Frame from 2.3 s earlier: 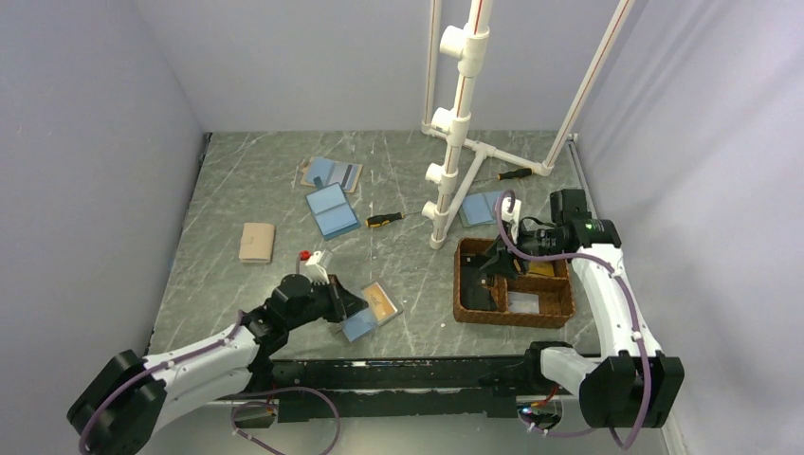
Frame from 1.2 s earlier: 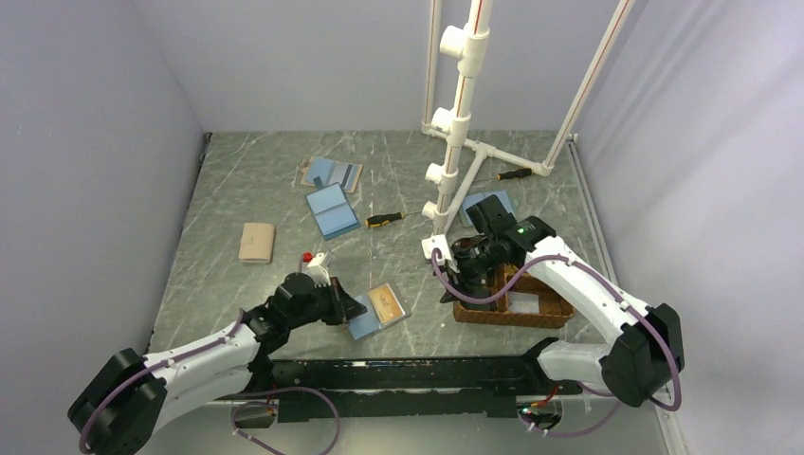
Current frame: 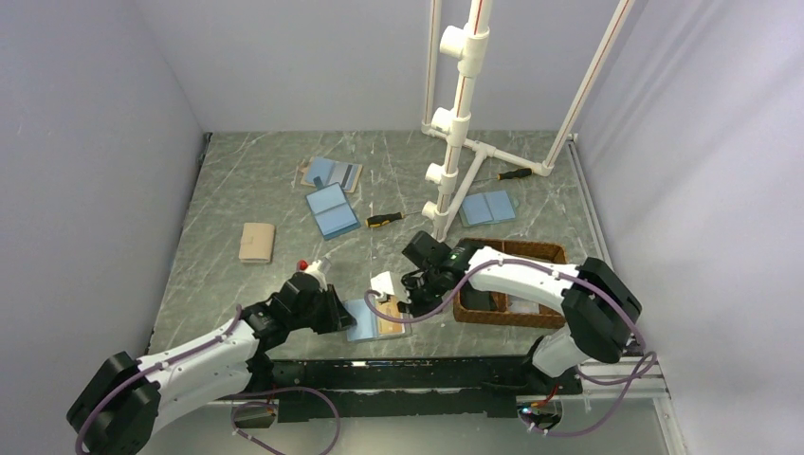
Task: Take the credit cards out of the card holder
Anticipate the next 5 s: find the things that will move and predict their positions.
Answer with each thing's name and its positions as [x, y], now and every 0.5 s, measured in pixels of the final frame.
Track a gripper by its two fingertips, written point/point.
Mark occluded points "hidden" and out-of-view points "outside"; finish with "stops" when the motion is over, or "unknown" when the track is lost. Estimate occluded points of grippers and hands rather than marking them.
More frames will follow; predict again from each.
robot's left gripper: [352, 321]/[355, 320] [353, 314]/[358, 313] [346, 311]/[351, 310] [353, 311]/[363, 309] [361, 308]/[371, 305] [361, 307]/[371, 305] [363, 307]/[373, 305] [366, 309]/[377, 308] [371, 313]/[380, 312] stops
robot's right gripper: [415, 317]/[414, 312] [404, 316]/[404, 314] stops

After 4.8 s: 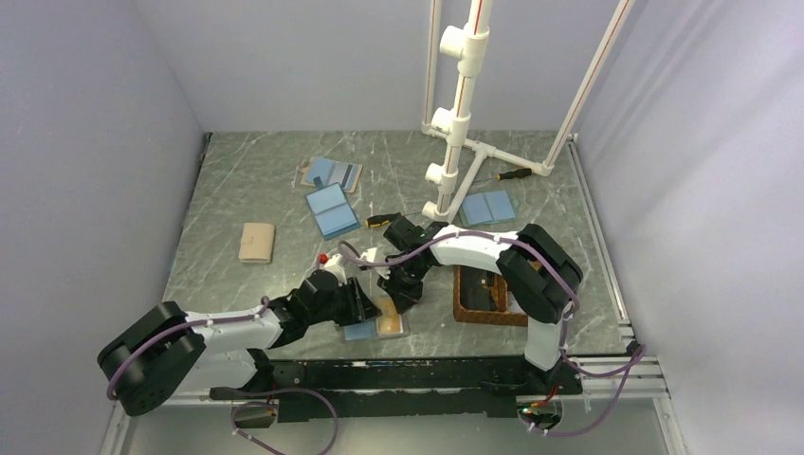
gold credit card: [388, 317] [388, 319] [384, 318] [383, 318] [384, 317] [376, 318] [368, 318] [366, 318] [370, 317] [380, 317] [388, 318]
robot's left gripper: [372, 313]/[380, 311] [377, 311]/[383, 309] [367, 316]/[377, 314] [370, 318]/[379, 316] [374, 317]/[375, 317] [365, 317]/[365, 317] [357, 319]/[357, 319] [355, 317]/[355, 317] [359, 316]/[359, 316] [371, 314]/[371, 314] [380, 316]/[380, 316]

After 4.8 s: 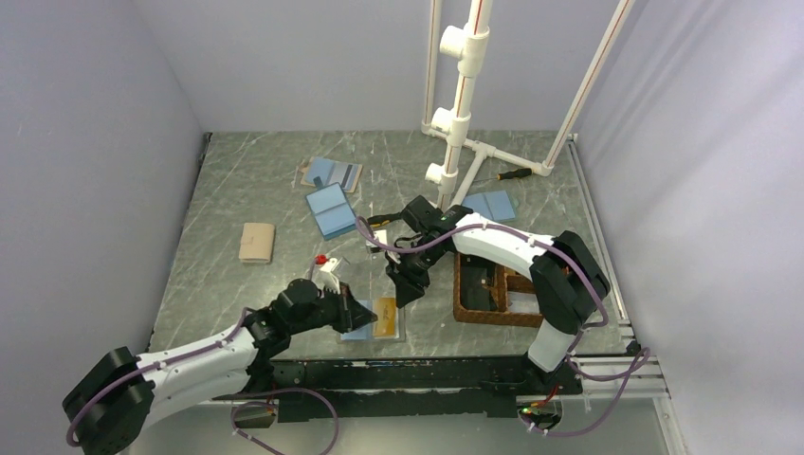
gold credit card: [386, 317] [391, 320] [396, 323] [399, 301] [400, 288] [398, 284] [390, 290] [386, 300] [388, 302] stops
robot's left gripper: [376, 316]/[376, 316] [382, 318]/[382, 318] [382, 318]/[382, 318] [361, 303]/[373, 302] [371, 295]/[376, 275] [387, 294]/[390, 270] [388, 282]/[388, 282] [374, 282]/[374, 282] [381, 290]/[381, 290] [396, 289]/[396, 289] [397, 288]/[397, 288]
robot's right gripper: [398, 305]/[397, 298] [397, 309]/[396, 301] [392, 315]/[392, 315] [399, 297]/[399, 297] [403, 285]/[403, 285] [400, 284]/[400, 284] [397, 292]/[396, 290] [409, 328]/[397, 293] [416, 322]/[403, 288] [411, 325]/[398, 293] [404, 324]/[393, 299]

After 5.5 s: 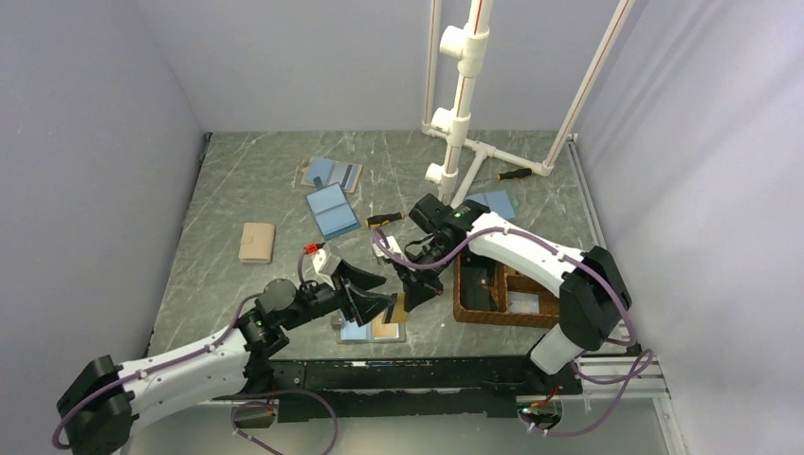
gold credit card: [396, 308] [454, 280] [514, 267] [532, 264] stops
robot's left gripper: [385, 279]/[395, 297] [357, 281]/[372, 300] [351, 285]/[367, 302] [351, 288]/[367, 305] [352, 287]/[368, 304] [346, 286]/[365, 304] [331, 295]/[359, 300] [317, 293]/[348, 294] [313, 301]/[349, 300] [331, 297]/[363, 296] [341, 300]/[371, 300]
robot's right gripper: [406, 309]/[406, 309] [453, 283]/[453, 283] [541, 269]/[541, 269] [561, 255]/[562, 255] [522, 269]/[537, 257] [503, 272]/[522, 250] [483, 280]/[496, 247] [476, 263]/[489, 232] [481, 259]/[496, 230] stops

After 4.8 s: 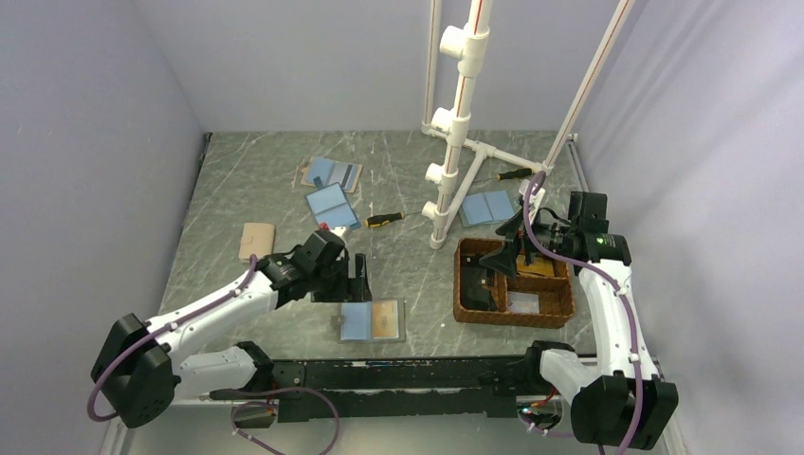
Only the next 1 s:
robot's right gripper: [481, 259]/[496, 231] [494, 240]/[518, 223] [515, 221]/[546, 213]

